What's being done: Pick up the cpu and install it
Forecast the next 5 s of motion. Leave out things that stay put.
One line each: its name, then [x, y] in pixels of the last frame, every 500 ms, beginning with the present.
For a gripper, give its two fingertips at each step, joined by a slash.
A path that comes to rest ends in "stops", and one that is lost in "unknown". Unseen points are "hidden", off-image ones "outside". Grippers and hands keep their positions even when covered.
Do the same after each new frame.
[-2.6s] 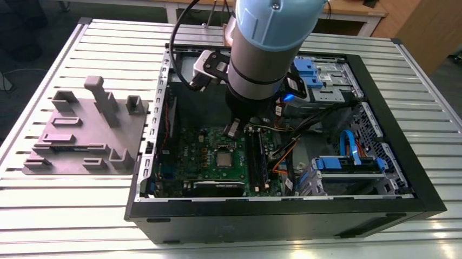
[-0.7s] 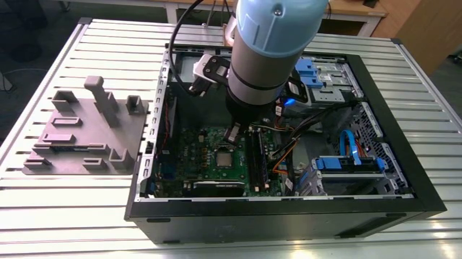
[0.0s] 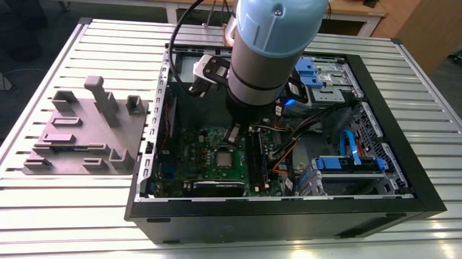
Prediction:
metal CPU socket load plate: [224, 145] [224, 145] [224, 152] [224, 160] stops
gripper: [240, 133]/[240, 133] [240, 134]/[240, 134] [240, 134]/[240, 134] [240, 136]/[240, 136] [239, 139]/[239, 139] [234, 140]/[234, 140] [233, 141]/[233, 141] [233, 141]/[233, 141] [233, 141]/[233, 141] [236, 141]/[236, 141] [240, 141]/[240, 141]

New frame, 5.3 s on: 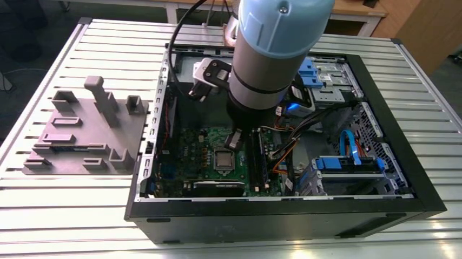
gripper: [241, 139]/[241, 139] [242, 136]/[241, 136] [246, 133]/[246, 134] [248, 131]/[248, 131] [248, 129]/[248, 129] [248, 127]/[248, 127] [248, 126]/[248, 126] stops

